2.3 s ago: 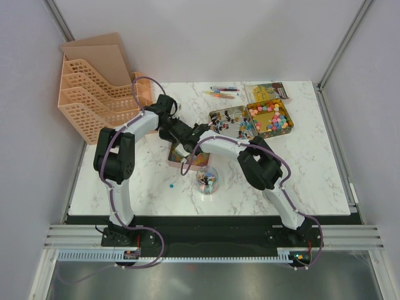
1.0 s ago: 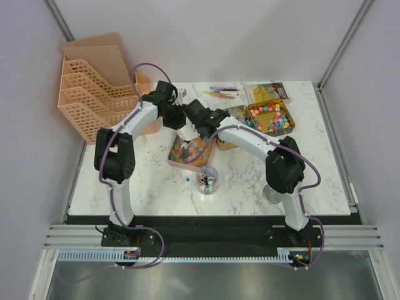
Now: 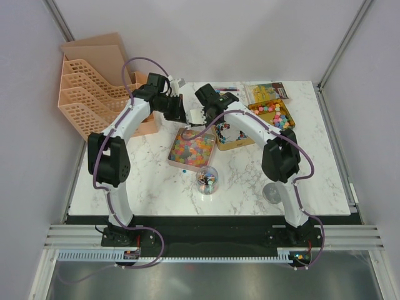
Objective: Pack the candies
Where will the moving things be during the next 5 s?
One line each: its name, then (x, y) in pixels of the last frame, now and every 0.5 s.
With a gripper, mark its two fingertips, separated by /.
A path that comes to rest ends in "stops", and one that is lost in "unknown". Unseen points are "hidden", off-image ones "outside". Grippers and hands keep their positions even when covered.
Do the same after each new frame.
metal scoop: (193, 125) (197, 123) (202, 121) (207, 131) (199, 140) hidden hidden hidden hidden (187, 152) (188, 153)
robot's left gripper: (188, 122)/(188, 122) (189, 124)/(189, 124) (190, 124)/(190, 124) (169, 118)/(169, 118) (165, 151)/(165, 151) (170, 162)/(170, 162) (172, 164)/(172, 164) (172, 161)/(172, 161) (172, 160)/(172, 160) (172, 160)/(172, 160) (169, 154)/(172, 155)
robot's right gripper: (222, 116)/(222, 116) (218, 113)/(218, 113) (215, 115)/(215, 115) (224, 124)/(224, 124) (216, 126)/(216, 126) (208, 125)/(208, 125) (205, 128)/(205, 128) (203, 132)/(203, 132) (200, 136)/(200, 136) (199, 137)/(199, 137) (200, 139)/(200, 139)

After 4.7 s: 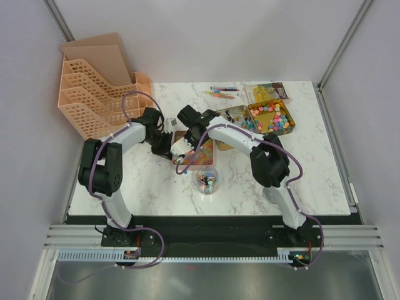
metal scoop: (187, 152) (189, 153) (196, 150) (210, 150) (212, 167) (212, 171) (210, 176) hidden (301, 138) (304, 138) (306, 140)
robot's left gripper: (172, 159)/(172, 159) (166, 147)/(173, 148) (161, 136)/(168, 138) (158, 137)/(165, 138) (159, 137)/(166, 138) (159, 137)/(166, 137) (161, 137)/(167, 137) (148, 136)/(159, 137) (148, 133)/(165, 134) (150, 131)/(168, 133) (155, 130)/(173, 133)
robot's right gripper: (200, 138)/(200, 138) (202, 139)/(202, 139) (210, 131)/(210, 131) (229, 131)/(229, 131) (233, 144)/(233, 144) (235, 138)/(235, 138) (235, 142)/(235, 142) (285, 123)/(285, 123) (314, 149)/(314, 149) (310, 152)/(312, 151) (289, 171)/(296, 150)

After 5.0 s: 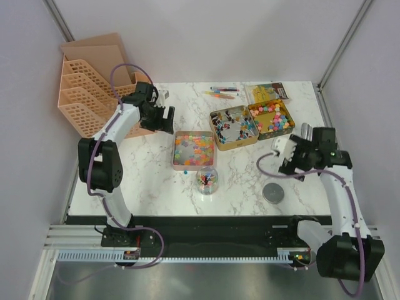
round metal lid: (273, 193) (273, 193) (273, 193) (273, 193) hidden hidden hidden (249, 154) (252, 158) (256, 166) (256, 166)
robot's left gripper: (155, 130)/(173, 133) (158, 136)/(175, 140) (155, 137)/(173, 141) (154, 137)/(172, 141) (154, 137)/(172, 141) (153, 143)/(171, 147) stops
robot's right gripper: (289, 171)/(296, 150) (282, 193)/(274, 173) (279, 200)/(267, 181) (278, 201)/(266, 183) (276, 198)/(266, 181) (256, 160)/(247, 143) (247, 161)/(242, 146) (246, 156)/(246, 153) (248, 159)/(248, 158) (254, 166)/(255, 150) (259, 167)/(257, 149)

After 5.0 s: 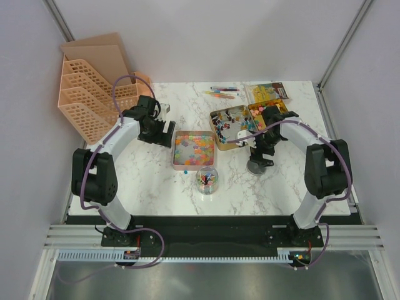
robot's left gripper: (152, 142)/(170, 146) (152, 142)/(170, 147) (152, 141)/(170, 145) (152, 141)/(170, 145) (152, 140)/(170, 145) (152, 139)/(170, 144) (144, 136)/(163, 139) (136, 138)/(155, 139) (136, 143)/(155, 143) stops
robot's right gripper: (259, 167)/(257, 149) (259, 170)/(256, 152) (259, 173)/(254, 156) (258, 176)/(253, 159) (258, 182)/(252, 165) (257, 178)/(253, 160) (232, 160)/(222, 139) (214, 178)/(201, 161) (216, 185)/(202, 170) (214, 184)/(199, 169) (211, 185)/(196, 170)

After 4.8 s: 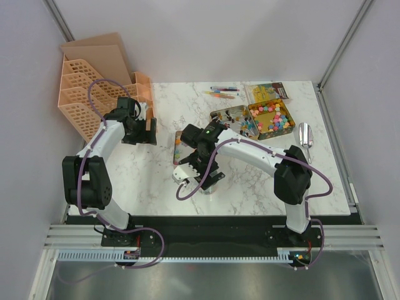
round metal lid: hidden hidden hidden hidden (207, 175) (207, 175) (208, 174) (208, 174) (211, 175) (221, 176) (240, 171)
clear candy jar: (207, 180) (207, 180) (207, 180) (207, 180) (207, 180) (207, 180) (207, 180) (207, 180) (211, 180) (221, 181) (239, 176)
robot's left gripper: (136, 143)/(155, 143) (137, 143)/(156, 143) (138, 143)/(157, 143) (138, 143)/(157, 143) (140, 144)/(156, 144) (147, 147)/(161, 156) (157, 158)/(166, 175) (181, 155)/(186, 175) (195, 174)/(196, 189) (209, 179)/(209, 189) (229, 168)/(232, 179)
robot's right gripper: (212, 184)/(198, 169) (211, 185)/(196, 170) (210, 188)/(194, 173) (207, 187)/(191, 172) (203, 177)/(198, 172) (205, 177)/(205, 177) (208, 167)/(208, 167) (219, 158)/(219, 158) (253, 132)/(262, 111) (274, 128)/(274, 128) (267, 155)/(269, 150)

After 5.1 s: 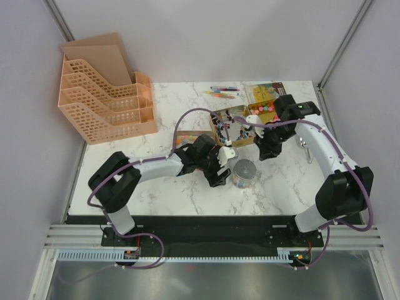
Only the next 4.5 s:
round metal lid: (244, 169) (244, 169) (244, 169) (244, 169) (247, 166) (250, 163) stops
clear candy jar: (244, 174) (244, 174) (244, 174) (244, 174) (246, 171) (250, 168) stops
robot's left gripper: (219, 167)/(225, 184) (203, 174)/(214, 190) (199, 178)/(211, 191) (206, 180)/(216, 194) (233, 169)/(243, 186) (240, 165)/(250, 181) stops
robot's right gripper: (258, 159)/(259, 156) (235, 171)/(235, 170) (235, 168)/(235, 167) (243, 172)/(243, 171) (263, 161)/(268, 139) (274, 169)/(274, 148) (267, 175)/(256, 156) (263, 170)/(251, 152) (260, 170)/(247, 152) (264, 172)/(252, 154)

